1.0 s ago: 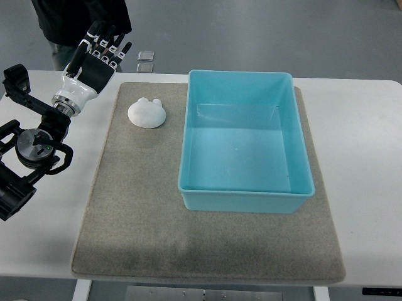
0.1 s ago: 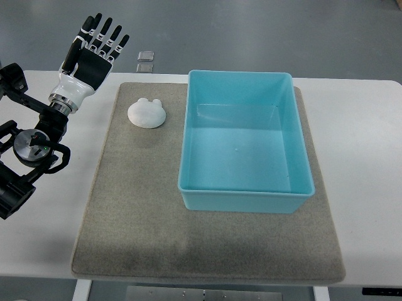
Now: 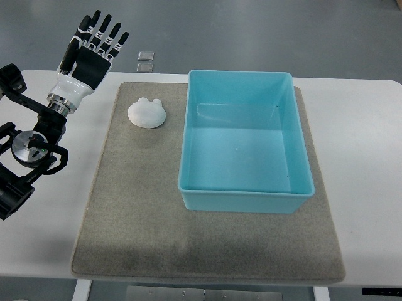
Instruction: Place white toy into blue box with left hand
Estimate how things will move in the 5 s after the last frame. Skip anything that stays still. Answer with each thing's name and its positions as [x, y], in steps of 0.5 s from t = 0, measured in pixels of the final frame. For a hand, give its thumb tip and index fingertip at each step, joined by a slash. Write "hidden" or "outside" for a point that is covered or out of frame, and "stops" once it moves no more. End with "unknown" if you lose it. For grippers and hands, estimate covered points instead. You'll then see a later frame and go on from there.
white plush bunny toy: [147, 114] [147, 114] [147, 114] [147, 114] [147, 114] [147, 114] [147, 114] [147, 114] [147, 114] [147, 114] [147, 97]
black and white five-fingered robot hand: [87, 16]/[99, 11] [83, 25]/[91, 19] [81, 23]/[87, 19] [79, 20]/[86, 15] [104, 42]/[104, 27] [132, 83]/[131, 45] [140, 112]/[148, 63] [142, 129]/[155, 82] [144, 130]/[158, 89] [147, 133]/[161, 103] [149, 111]/[159, 89]

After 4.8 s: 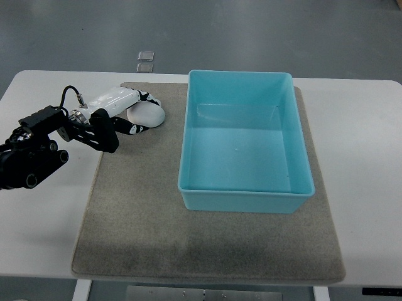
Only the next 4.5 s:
white plush bunny toy: [146, 112] [148, 79] [214, 80] [226, 119] [227, 155] [218, 150] [215, 148] stops
black and white five-fingered robot hand: [148, 128]/[160, 105] [149, 92]/[158, 71] [212, 95]/[224, 68] [217, 129]/[242, 90] [220, 155]/[256, 104] [194, 77]/[190, 30] [152, 29]/[135, 1] [110, 15]/[101, 10] [99, 21]/[93, 24] [102, 34]/[96, 36]

